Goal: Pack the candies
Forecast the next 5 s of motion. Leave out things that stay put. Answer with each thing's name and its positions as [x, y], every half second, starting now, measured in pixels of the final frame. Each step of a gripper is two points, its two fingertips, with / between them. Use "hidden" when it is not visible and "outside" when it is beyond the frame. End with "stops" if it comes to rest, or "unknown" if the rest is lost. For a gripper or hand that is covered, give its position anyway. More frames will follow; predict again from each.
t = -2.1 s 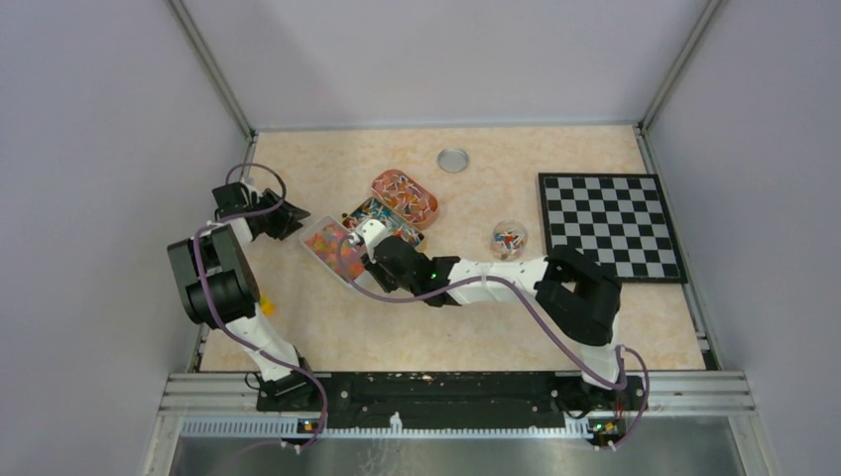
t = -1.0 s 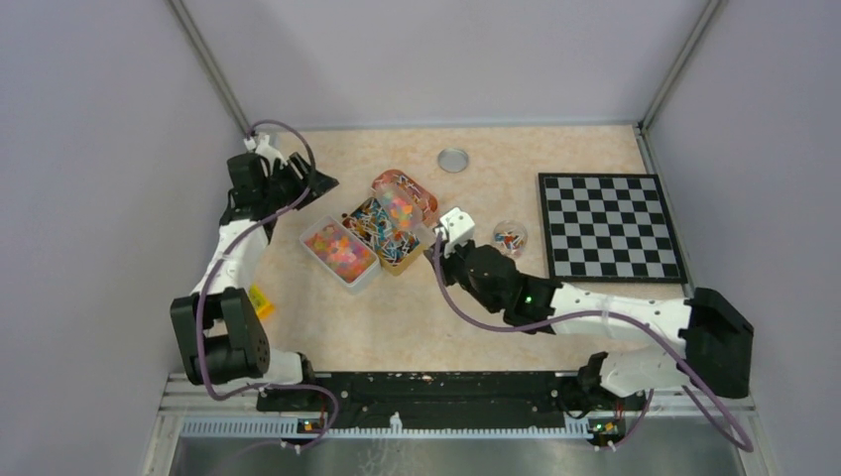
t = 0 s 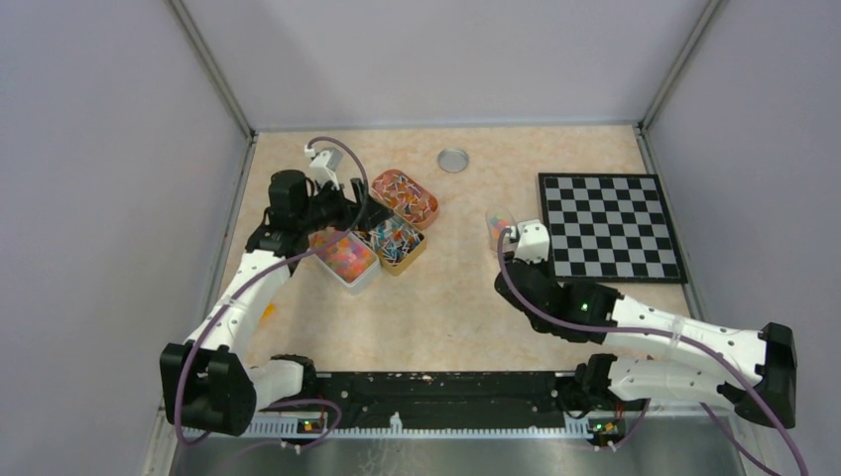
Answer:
robot's right gripper: [510, 270]/[520, 268] [520, 273]/[530, 272] [523, 277]/[533, 276] [522, 283]/[532, 282] [523, 281]/[533, 280] [526, 278]/[535, 277] stops

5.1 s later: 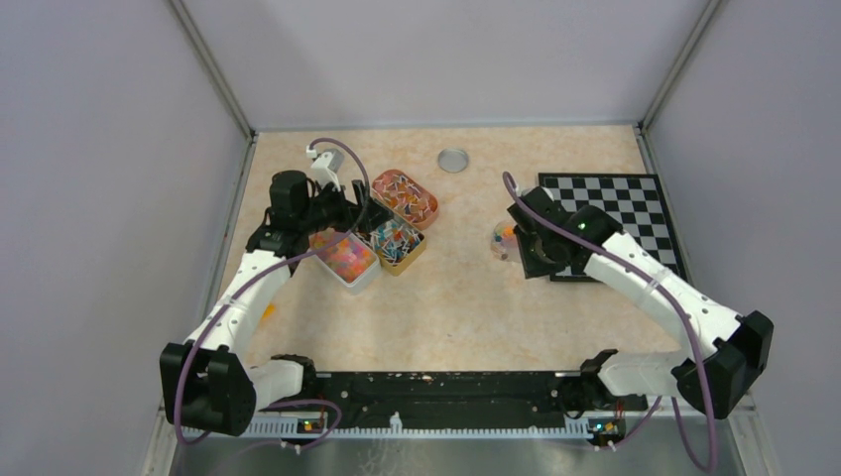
clear plastic scoop: [516, 239] [508, 233] [463, 226] [395, 230] [358, 237] [344, 240] [334, 242] [329, 245] stops
robot's left gripper: [367, 211]/[392, 213] [361, 213]/[388, 215] [311, 218]/[345, 207] [277, 239]/[290, 219] [276, 246]/[285, 229] [285, 245]/[291, 229] [290, 242]/[295, 230] [294, 242]/[299, 231] stops
robot's right gripper: [530, 270]/[539, 268] [525, 256]/[535, 254] [482, 250]/[490, 246] [416, 251]/[423, 245] [377, 254]/[384, 249] [376, 264]/[383, 258] [374, 273]/[381, 267] [366, 268]/[373, 262] [363, 266]/[369, 260] stops

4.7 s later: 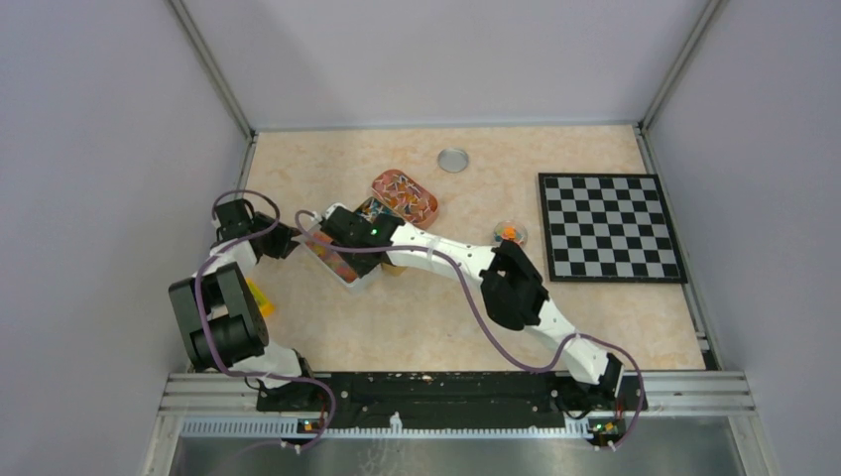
clear plastic scoop: [323, 246] [325, 246] [327, 247] [330, 248] [334, 250] [339, 250] [343, 250] [349, 249] [361, 248] [387, 229] [441, 224]
robot's left gripper: [299, 241]/[302, 231] [300, 241]/[304, 231] [300, 241]/[304, 231] [300, 241]/[304, 231] [300, 241]/[304, 231] [300, 241]/[304, 231] [300, 242]/[304, 231] [300, 242]/[304, 231] [296, 243]/[301, 229] [284, 244]/[298, 214] [304, 209]/[327, 188]
robot's right gripper: [360, 270]/[366, 264] [363, 272]/[369, 266] [364, 273]/[370, 267] [367, 272]/[373, 266] [371, 272]/[377, 266] [379, 278]/[385, 272] [380, 277]/[386, 271] [383, 278]/[388, 272] [387, 274]/[393, 268] [398, 256]/[404, 249] [456, 253]/[464, 249]

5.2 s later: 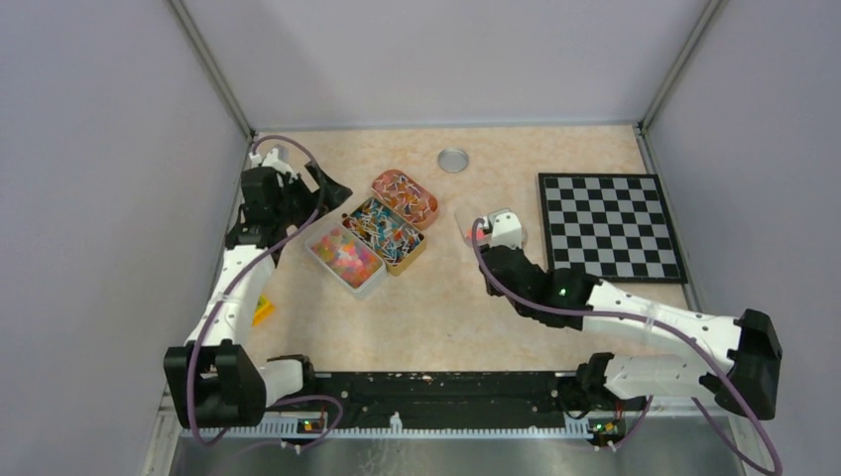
clear plastic scoop: [476, 234] [509, 235] [515, 238] [516, 240] [516, 241] [516, 241] [516, 242] [516, 241] [514, 234] [495, 201] [465, 183]
robot's left gripper: [324, 207]/[349, 191] [345, 212]/[372, 201] stops
robot's right gripper: [486, 266]/[495, 264] [517, 265]/[527, 264] [527, 271]/[537, 269] [530, 276]/[540, 274] [531, 278]/[540, 276] [533, 270]/[543, 268] [532, 274]/[542, 272] [535, 271]/[544, 268] [534, 263]/[543, 260] [506, 229]/[515, 227] [476, 211]/[485, 210]

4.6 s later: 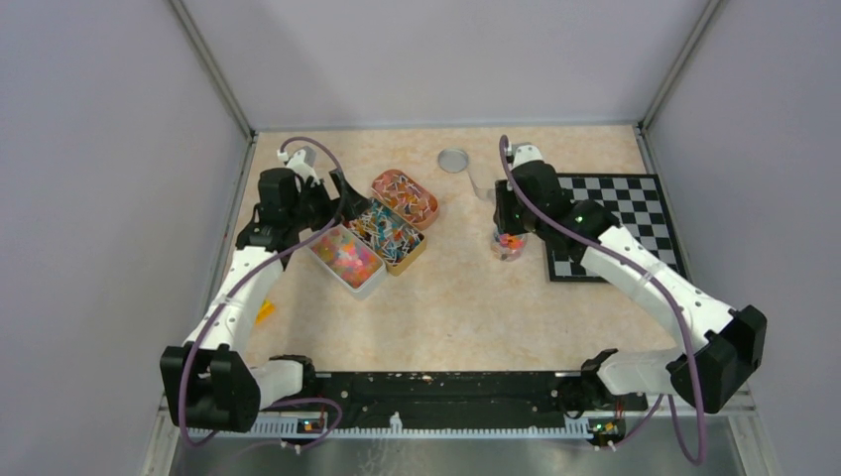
clear plastic scoop: [486, 187] [456, 182] [419, 204] [381, 226] [347, 245] [341, 246] [334, 248] [337, 247] [341, 245] [352, 241] [364, 234]
robot's left gripper: [343, 212]/[370, 203] [340, 211]/[367, 201] [281, 231]/[306, 205] [280, 258]/[295, 229] [289, 256]/[302, 229] [293, 257]/[303, 235] stops
robot's right gripper: [497, 216]/[506, 214] [471, 217]/[479, 216] [418, 222]/[426, 218] [380, 260]/[387, 254] [377, 273]/[383, 268] [372, 269]/[378, 263] [365, 269]/[371, 264] [368, 268]/[374, 263] [371, 270]/[378, 264] [383, 276]/[389, 270] [388, 269]/[394, 263]

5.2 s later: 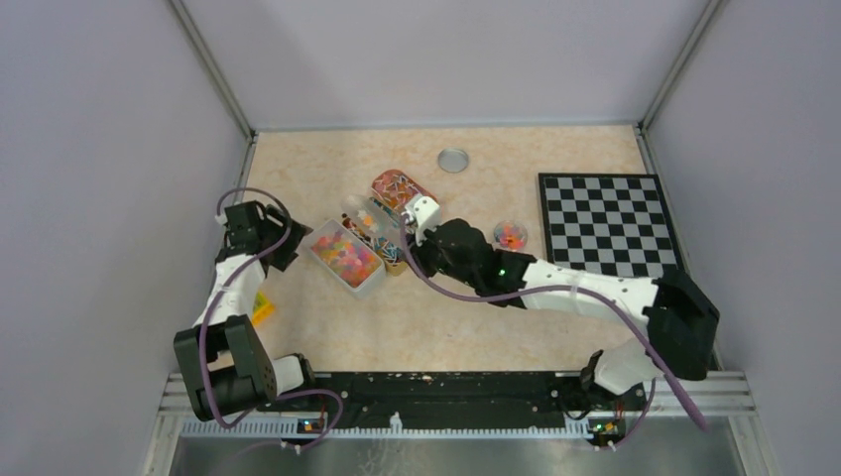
clear plastic scoop: [374, 221] [458, 213] [513, 230] [518, 239] [518, 244] [518, 245] [519, 244] [515, 243] [488, 240] [465, 239] [469, 246]
robot's left gripper: [297, 252]/[310, 229] [301, 246]/[320, 219] [304, 243]/[324, 217] [306, 241]/[325, 216] [307, 238]/[326, 213] stops
robot's right gripper: [400, 253]/[407, 246] [477, 252]/[486, 248] [528, 266]/[538, 265] [532, 273]/[542, 271] [531, 282]/[540, 280] [535, 279]/[545, 277] [539, 278]/[548, 276] [539, 273]/[548, 270] [505, 267]/[513, 263] [479, 267]/[487, 264] [472, 279]/[481, 277]

